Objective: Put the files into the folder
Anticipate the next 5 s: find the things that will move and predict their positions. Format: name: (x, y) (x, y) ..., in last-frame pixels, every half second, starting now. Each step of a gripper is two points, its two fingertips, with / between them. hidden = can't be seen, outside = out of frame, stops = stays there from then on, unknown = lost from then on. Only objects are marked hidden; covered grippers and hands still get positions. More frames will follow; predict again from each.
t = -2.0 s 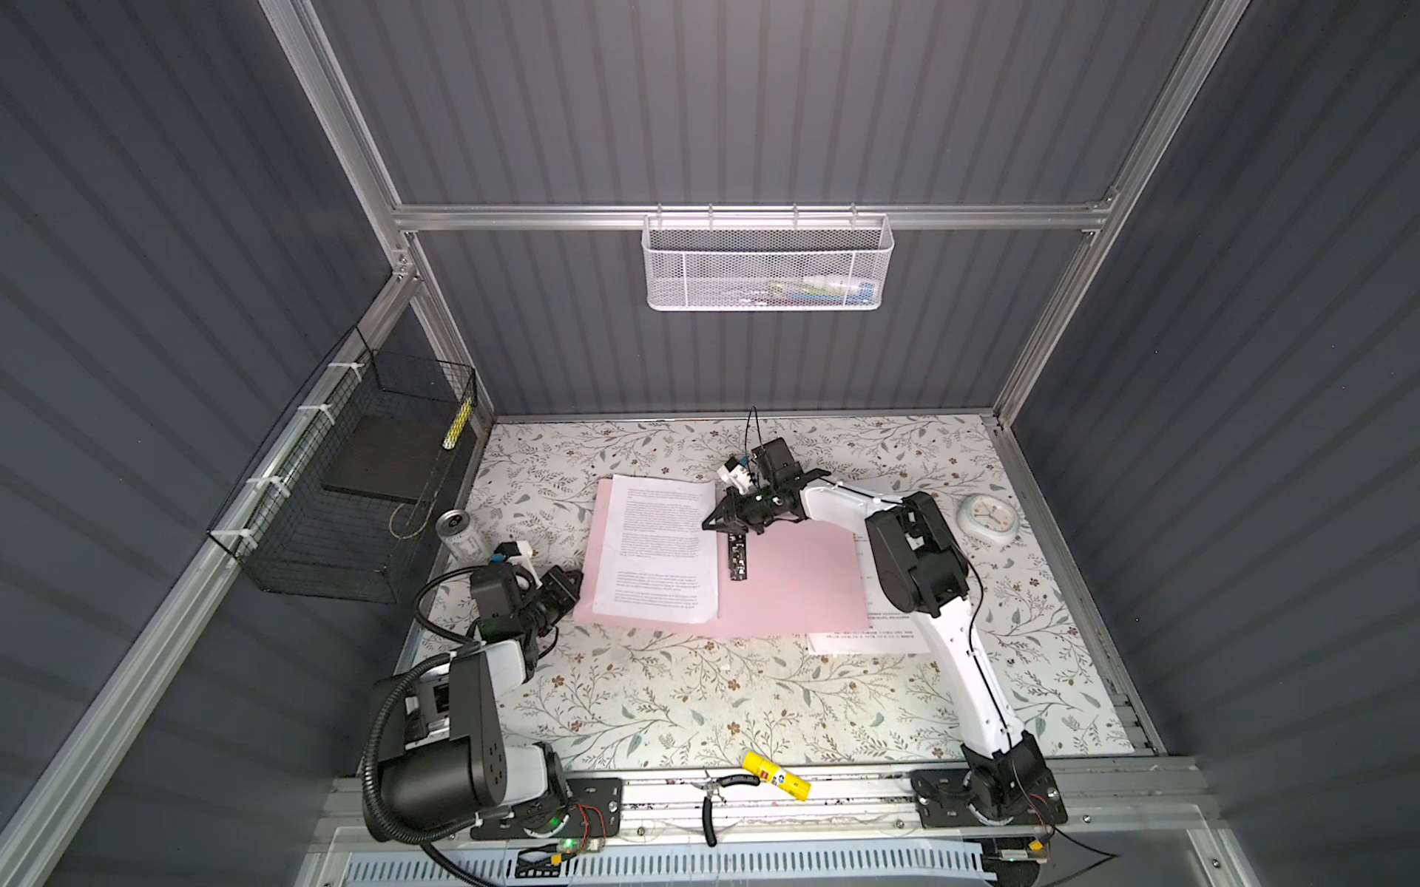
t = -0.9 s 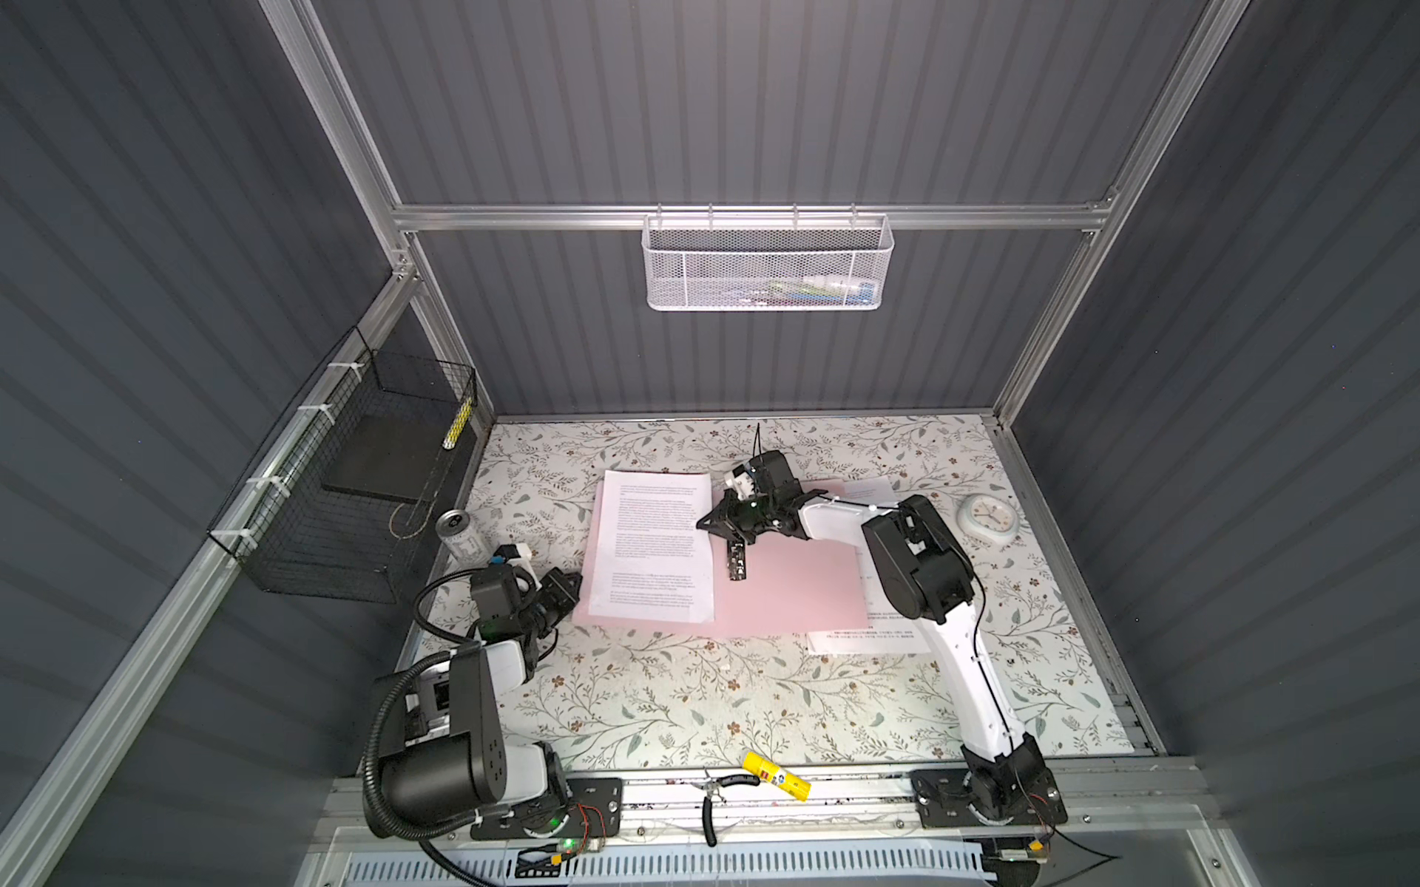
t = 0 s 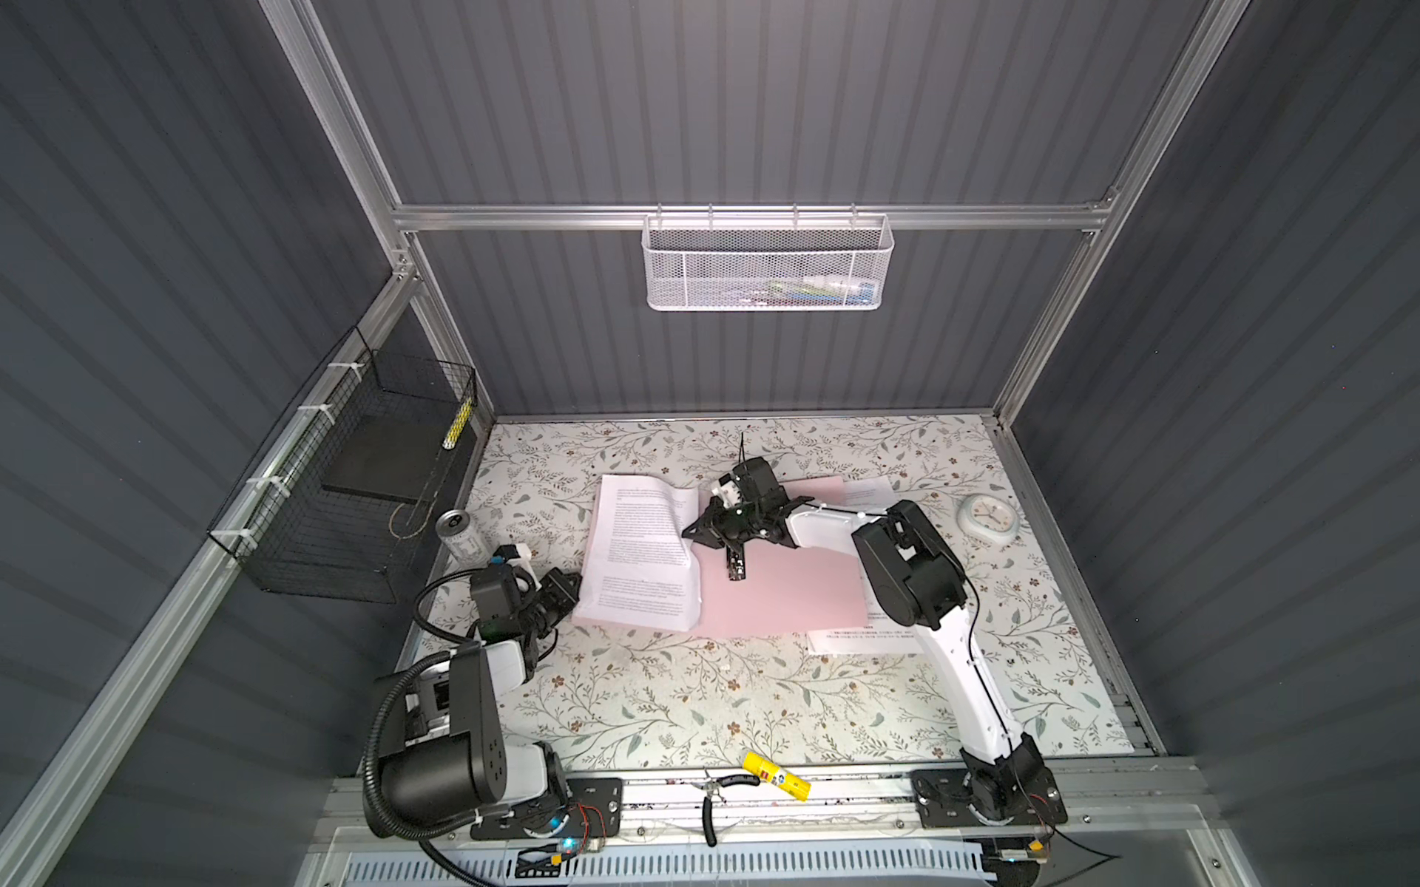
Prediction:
robot's left gripper: (580, 577)/(581, 576) (579, 581)/(584, 576) (579, 582)/(587, 574) (586, 588)/(592, 580) (577, 568)/(585, 560) (590, 547)/(628, 521) (611, 571)/(654, 557) (631, 598)/(654, 590) stops
robot's right gripper: (681, 536)/(682, 536) (680, 535)/(687, 540) (684, 536)/(686, 537) (674, 532)/(676, 534) (697, 520)/(716, 527) (744, 507)/(772, 514) (750, 553)/(757, 555) (732, 572)/(739, 574) stops

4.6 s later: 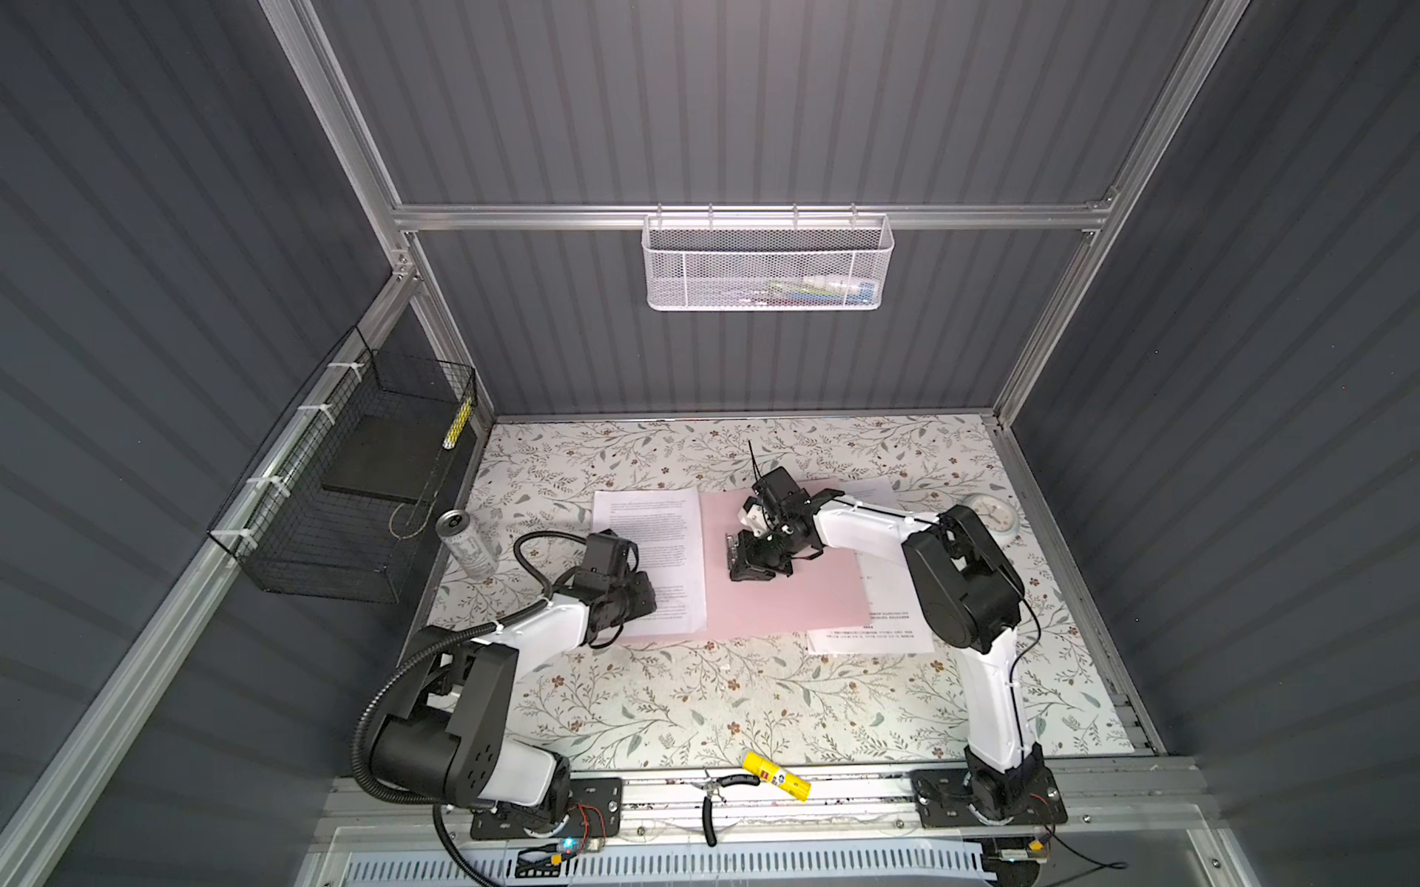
pink folder with metal clip: (723, 557) (724, 554) (725, 551) (730, 546) (739, 559) (739, 559) (739, 559) (739, 559) (729, 558) (709, 556) (690, 554)
white sheet with printed paragraphs: (646, 563) (648, 560) (650, 557) (657, 554) (661, 554) (661, 554) (661, 554) (661, 554) (653, 554) (635, 554) (612, 554)
robot's left gripper: (637, 601)/(654, 595) (639, 598)/(652, 593) (642, 592)/(653, 587) (645, 587)/(656, 583) (644, 586)/(656, 581) (642, 587)/(654, 583) (641, 588)/(654, 583) (632, 594)/(650, 588) (622, 561)/(650, 553) (626, 564)/(653, 556) (631, 570)/(657, 562)
robot's right gripper: (731, 576)/(735, 578) (732, 575)/(733, 576) (737, 572)/(738, 572) (740, 563)/(741, 564) (747, 530)/(751, 533) (744, 580)/(745, 580) (727, 500)/(728, 501) (817, 491)/(843, 502) (843, 535)/(872, 547) (780, 533)/(805, 543) (862, 533)/(888, 546)

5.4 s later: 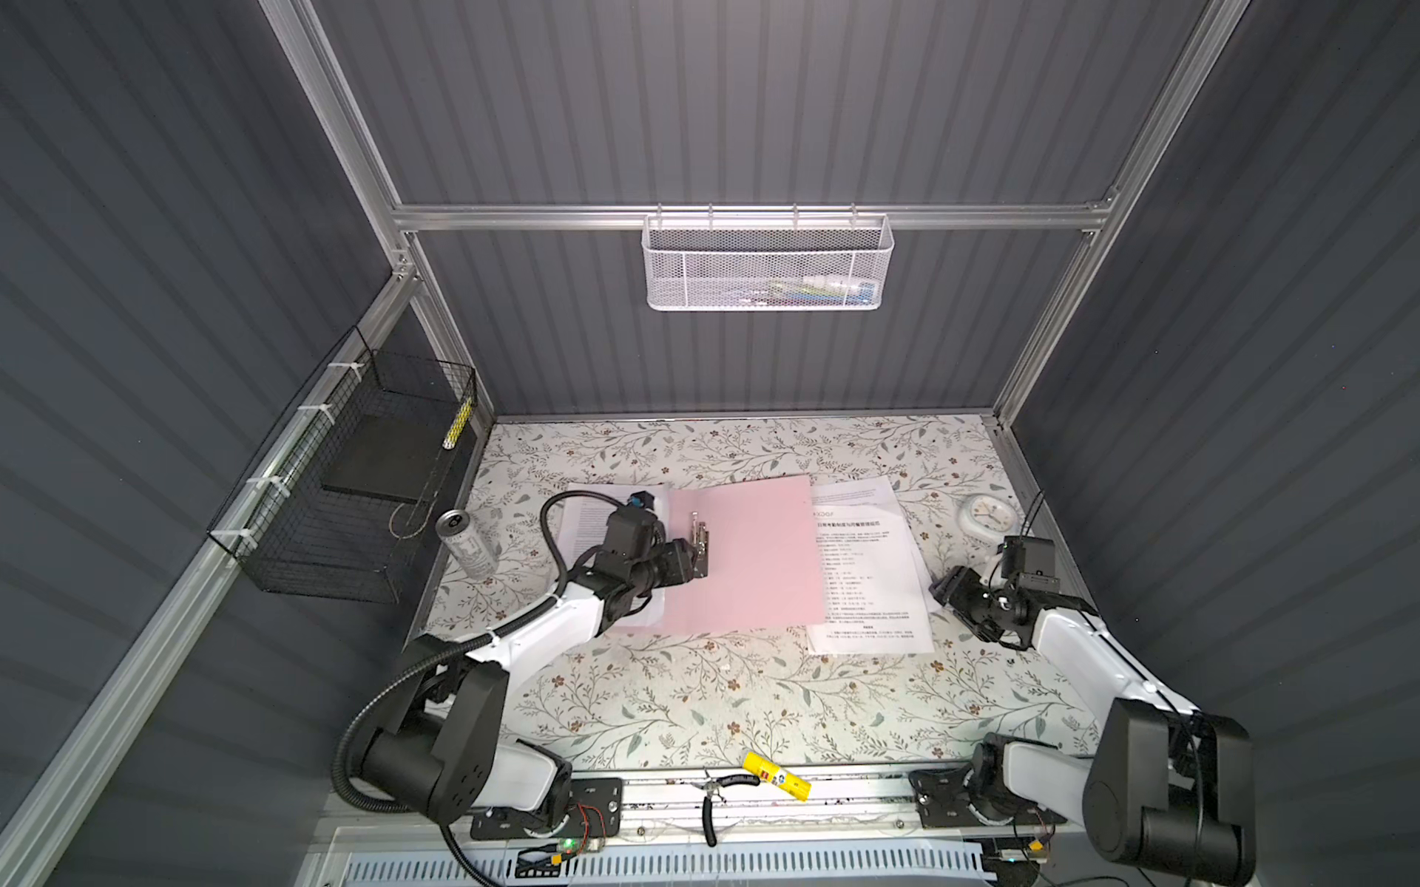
white sheet with bold title and list: (867, 568) (867, 568) (865, 570) (860, 570) (856, 570) (856, 570) (855, 566) (832, 539) (804, 507) (777, 475) (734, 470)
robot's left gripper: (671, 558)/(697, 553) (759, 535)/(784, 536) (787, 541)/(811, 542) (791, 556)/(812, 557) (792, 556)/(812, 557) (792, 556)/(812, 557) (792, 556)/(812, 557) (787, 536)/(813, 538) (770, 480)/(798, 483) (673, 530)/(700, 529) (625, 548)/(656, 543)
robot's right gripper: (931, 588)/(957, 611) (915, 592)/(935, 616) (909, 601)/(927, 626) (904, 604)/(920, 628) (897, 600)/(910, 622) (887, 587)/(900, 605) (890, 585)/(892, 588) (893, 539)/(894, 540) (900, 470)/(901, 471) (785, 459)/(786, 459) (761, 471)/(762, 472)

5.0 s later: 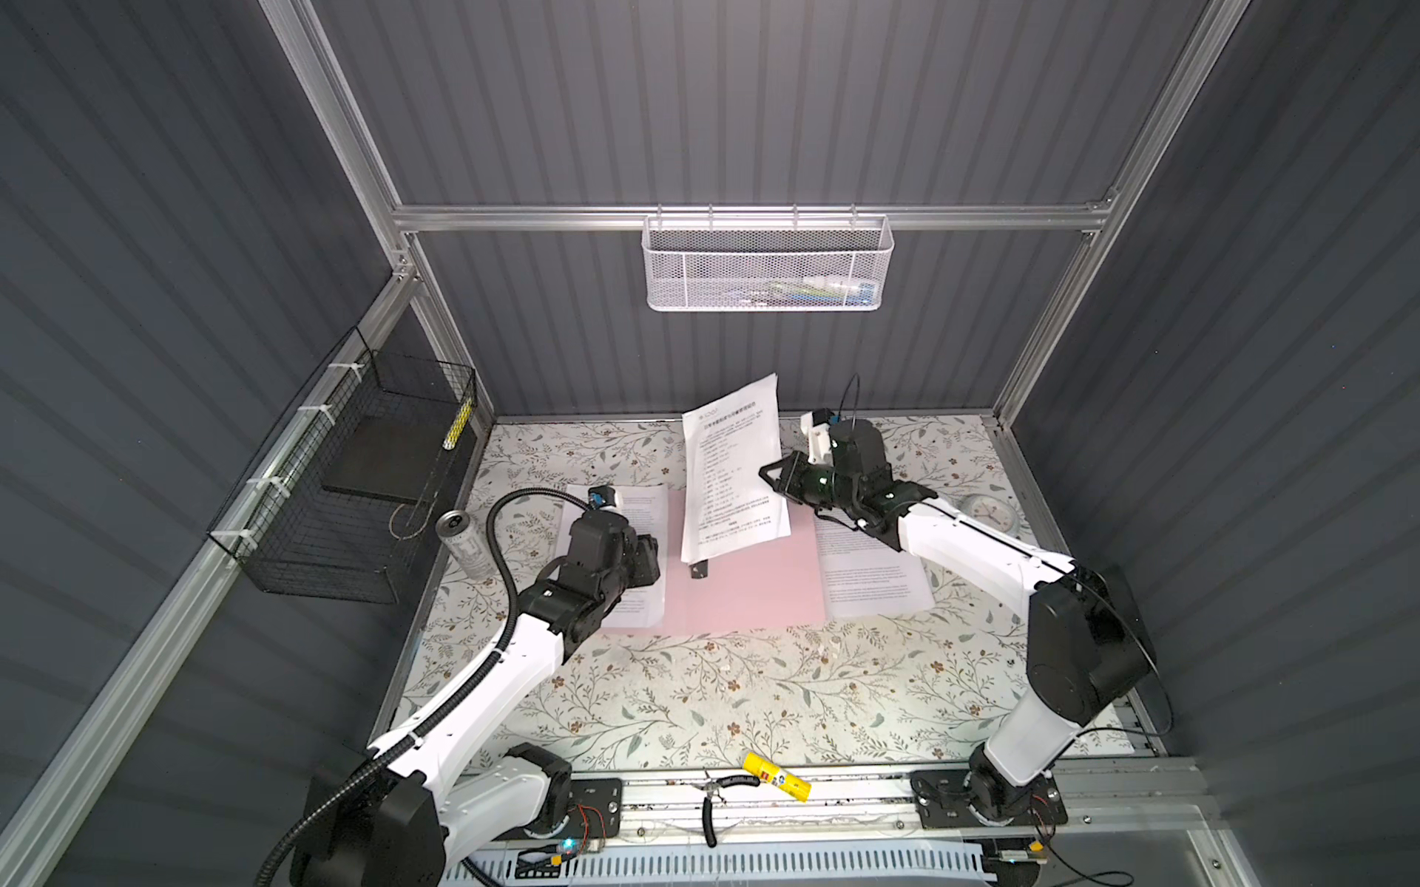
white sheet with bold title and list: (734, 470) (748, 541) (757, 547) stops
robot's left gripper: (625, 548)/(656, 543) (633, 552)/(664, 547) (638, 553)/(668, 549) (640, 553)/(670, 549) (641, 554)/(670, 550) (641, 555)/(670, 551) (642, 557)/(671, 552) (643, 557)/(672, 553) (662, 545)/(689, 542) (671, 542)/(697, 540) (675, 543)/(701, 542)
robot's right gripper: (761, 471)/(762, 472) (783, 542)/(785, 543) (792, 555)/(793, 555) (797, 555)/(798, 555) (788, 551)/(789, 552) (785, 556)/(786, 556) (783, 554)/(784, 556) (820, 531)/(836, 541) (928, 491)/(944, 501) (921, 528)/(934, 540) (911, 536)/(922, 547)

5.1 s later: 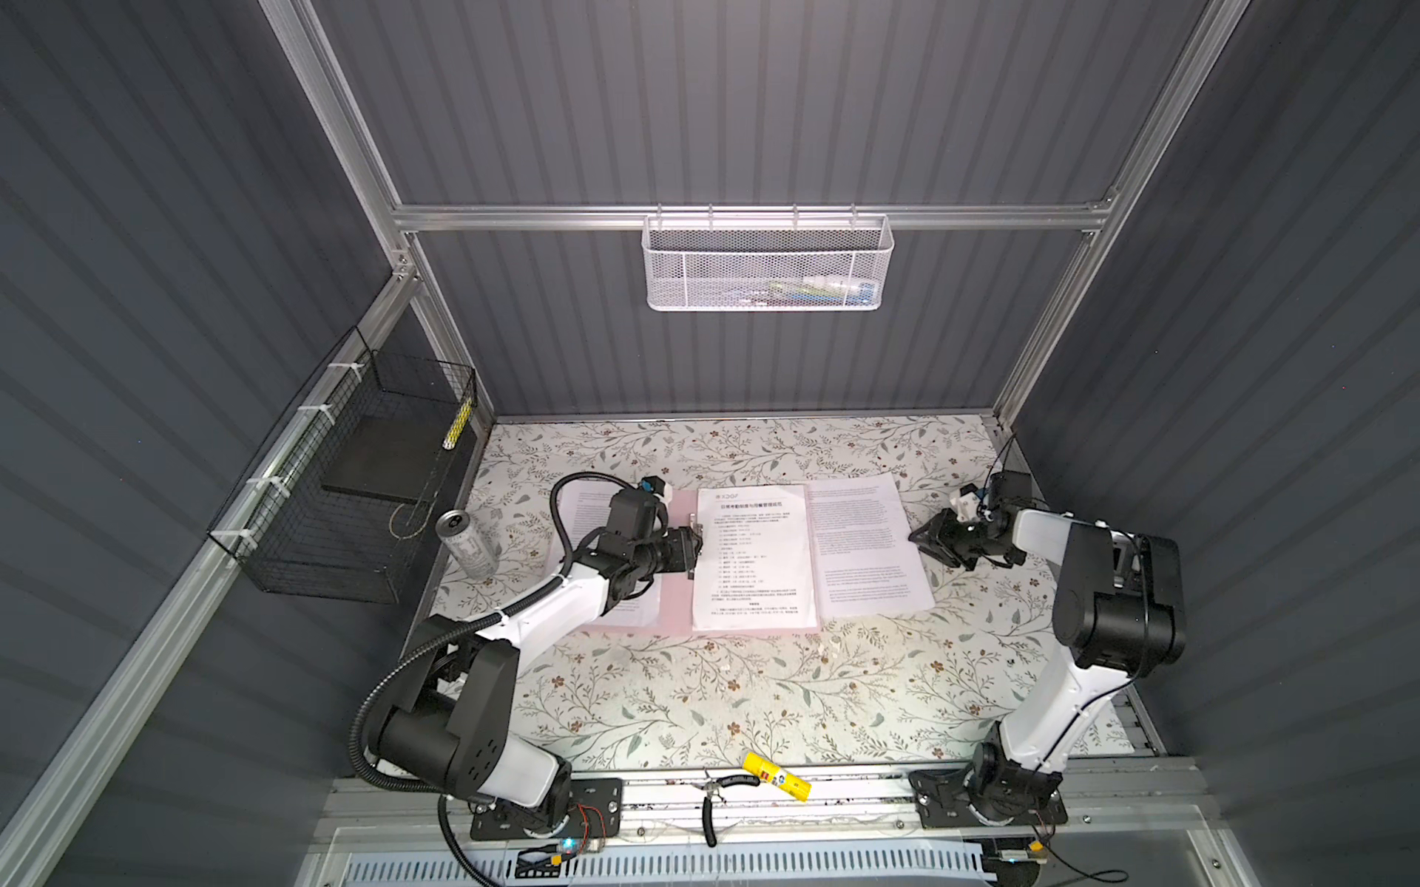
white sheet with printed paragraphs: (867, 546) (867, 546) (862, 544) (868, 534) (843, 506) (796, 476) (770, 496) (761, 540) (754, 549) (747, 553) (745, 557)
robot's right gripper: (909, 538)/(920, 548) (904, 538)/(910, 545) (903, 540)/(905, 542) (912, 524)/(912, 525) (915, 477)/(916, 478) (832, 453)/(832, 453) (810, 475)/(811, 476) (807, 521)/(808, 522) (803, 532)/(804, 533) (795, 539)/(796, 540) (793, 541)/(794, 542)

